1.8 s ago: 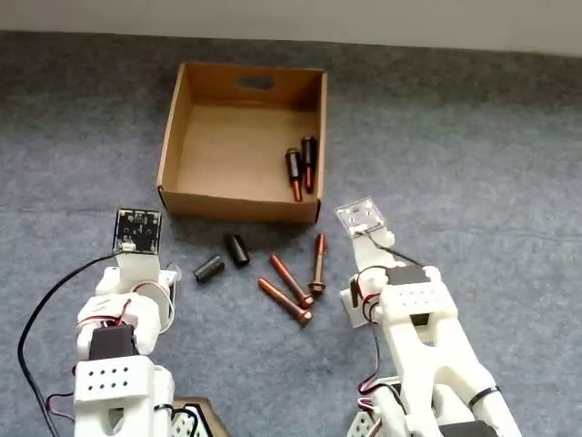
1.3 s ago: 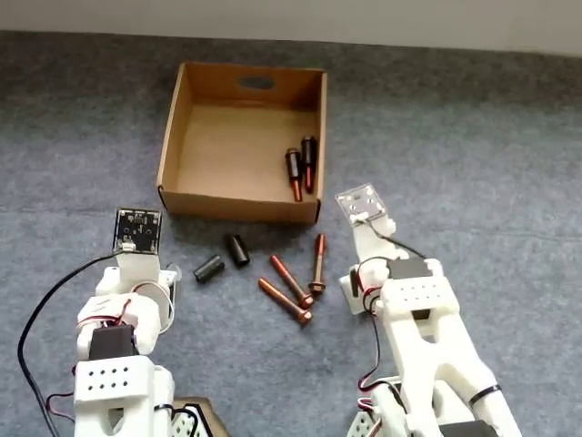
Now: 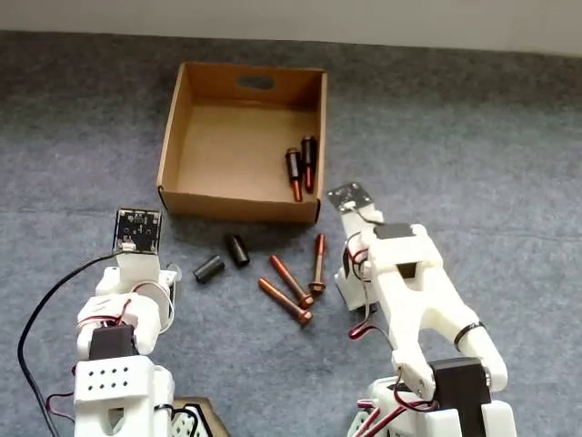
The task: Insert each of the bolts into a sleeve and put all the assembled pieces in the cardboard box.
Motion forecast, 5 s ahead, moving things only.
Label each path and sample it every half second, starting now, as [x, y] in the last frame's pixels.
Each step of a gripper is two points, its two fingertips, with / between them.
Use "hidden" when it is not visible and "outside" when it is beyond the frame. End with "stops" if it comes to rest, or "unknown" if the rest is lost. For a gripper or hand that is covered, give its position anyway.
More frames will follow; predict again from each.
black sleeve: hidden hidden [350, 260] [359, 259] [374, 257] [411, 260] [423, 261] stops
left gripper: [150, 282]/[169, 282] [150, 282]/[169, 282] [149, 274]/[168, 276] [144, 257]/[162, 262] [163, 253]/[178, 261] [245, 273]/[256, 288] [268, 286]/[274, 305] [270, 289]/[276, 310] [275, 290]/[278, 314] [279, 290]/[279, 312] [280, 294]/[278, 310]
right gripper: [352, 300]/[368, 294] [348, 297]/[365, 291] [339, 268]/[360, 261] [348, 264]/[371, 260] [362, 259]/[386, 259] [398, 259]/[422, 263] [409, 259]/[434, 266] stops

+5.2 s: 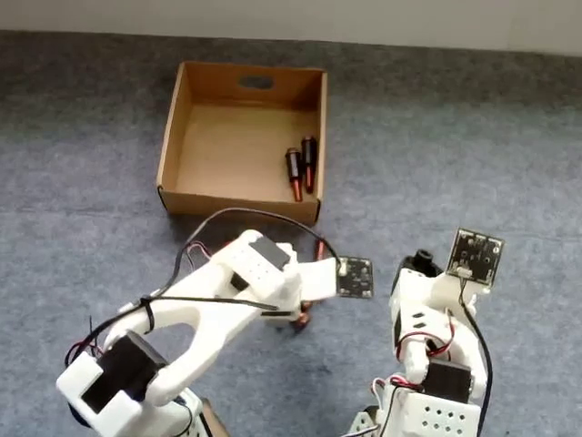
black sleeve: [423, 261] [423, 261] [423, 261] [423, 261] [423, 260] [421, 254] [413, 234] [328, 211] [312, 212] hidden hidden
copper bolt: [280, 305] hidden hidden hidden hidden hidden hidden [213, 208] [197, 141] [254, 155] [311, 169]
left gripper: [280, 297]/[276, 310] [265, 306]/[263, 319] [245, 313]/[246, 325] [224, 315]/[228, 326] [226, 307]/[232, 318] [223, 292]/[231, 302] [223, 266]/[233, 275] [205, 197]/[225, 206] [185, 137]/[211, 141] [243, 149]/[267, 156] [300, 161]/[323, 171]
right gripper: [409, 259]/[434, 266] [409, 259]/[434, 266] [409, 259]/[434, 266] [409, 259]/[434, 266] [409, 257]/[433, 264] [408, 251]/[432, 258] [400, 231]/[424, 234] [316, 210]/[341, 204] [300, 214]/[324, 203] [305, 214]/[328, 205] [310, 215]/[333, 207]

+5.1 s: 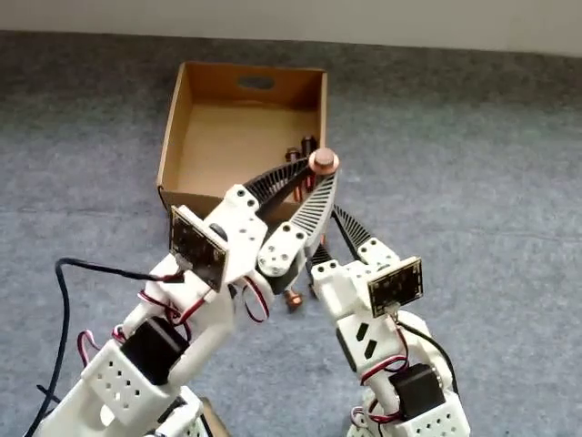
black sleeve: hidden hidden hidden hidden hidden hidden [327, 206] [314, 170] [302, 134] [291, 110] hidden
copper bolt: [322, 172] [323, 180] [325, 188] [326, 197] [328, 202] [329, 207] [328, 205] [315, 171] [302, 138] [289, 118] [277, 136]
left gripper: [311, 164]/[334, 174] [313, 171]/[335, 181] [315, 178]/[337, 188] [317, 185]/[338, 195] [297, 190]/[320, 199] [277, 195]/[301, 204] [255, 205]/[280, 214] [223, 239]/[245, 247] [192, 273]/[210, 279] [173, 293]/[190, 299] [174, 293]/[191, 299]
right gripper: [311, 215]/[334, 208] [313, 215]/[336, 207] [315, 214]/[339, 207] [317, 214]/[342, 207] [317, 213]/[343, 206] [317, 211]/[343, 205] [314, 204]/[341, 197] [302, 170]/[327, 164] [291, 136]/[314, 131] [279, 116]/[300, 111] [267, 133]/[286, 129]

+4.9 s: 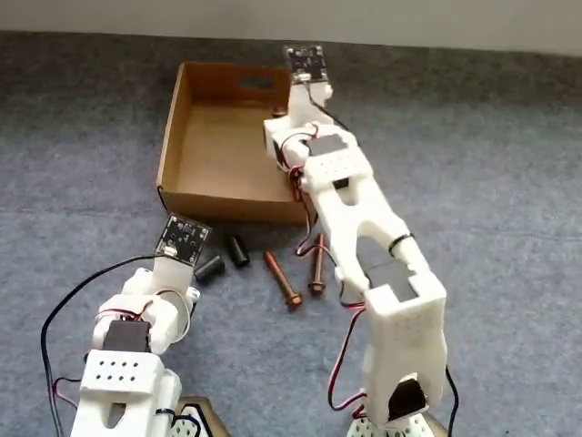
copper bolt: [281, 130] [259, 158] [264, 164] [269, 171] [275, 177] [272, 178] hidden [277, 177] stops
left gripper: [174, 293]/[191, 299] [174, 293]/[191, 299] [174, 293]/[191, 299] [174, 293]/[191, 299] [174, 293]/[191, 299] [174, 293]/[191, 299] [174, 293]/[191, 299] [174, 293]/[191, 299] [174, 293]/[191, 299] [164, 292]/[182, 296] [152, 290]/[170, 292]
right gripper: [271, 127]/[290, 124] [250, 156]/[268, 151] [255, 161]/[273, 157] [260, 167]/[279, 164] [266, 172]/[284, 170] [262, 174]/[282, 170] [264, 166]/[287, 162] [270, 163]/[293, 159] [276, 183]/[300, 177] [258, 220]/[281, 212] [234, 261]/[254, 249]

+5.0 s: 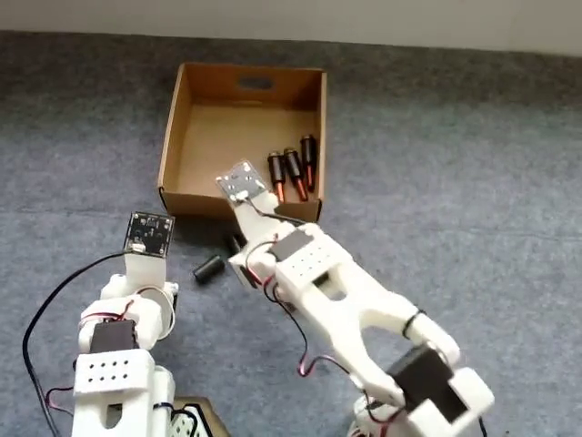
black sleeve: [237, 250] hidden hidden hidden hidden hidden [386, 255] [381, 251] [395, 249] [415, 250] [424, 251]
left gripper: [152, 290]/[170, 292] [152, 290]/[170, 292] [152, 290]/[170, 292] [152, 290]/[170, 292] [152, 290]/[170, 292] [152, 290]/[170, 292] [152, 290]/[170, 292] [146, 275]/[165, 279] [185, 269]/[200, 278] [237, 265]/[246, 281] [264, 258]/[271, 277]
right gripper: [234, 261]/[254, 249] [226, 257]/[244, 246] [236, 261]/[252, 251] [310, 273]/[328, 268] [362, 298]/[380, 296] [366, 307]/[383, 305] [371, 271]/[393, 269] [368, 251]/[393, 249] [382, 246]/[408, 248] [402, 245]/[427, 251] [411, 246]/[436, 252]

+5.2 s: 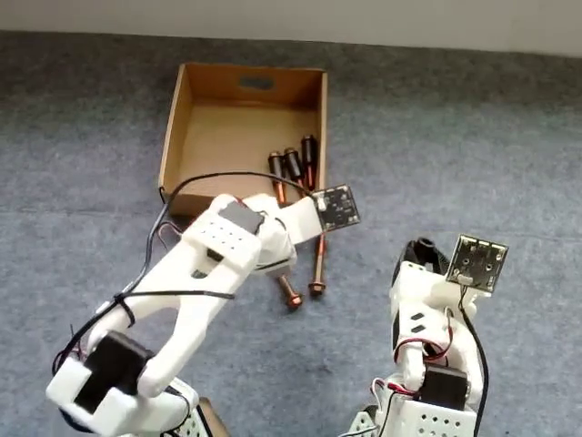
copper bolt: [283, 280] [282, 280] [273, 284] [262, 289] [260, 293] [260, 296] [253, 303] [247, 313] [241, 323] stops
left gripper: [267, 256]/[276, 276] [272, 258]/[281, 274] [262, 267]/[271, 274] [254, 273]/[265, 278] [250, 283]/[264, 288] [249, 296]/[265, 306] [246, 301]/[261, 316] [240, 306]/[247, 324] [235, 310]/[233, 332] [241, 295]/[246, 317] [224, 311]/[247, 324]

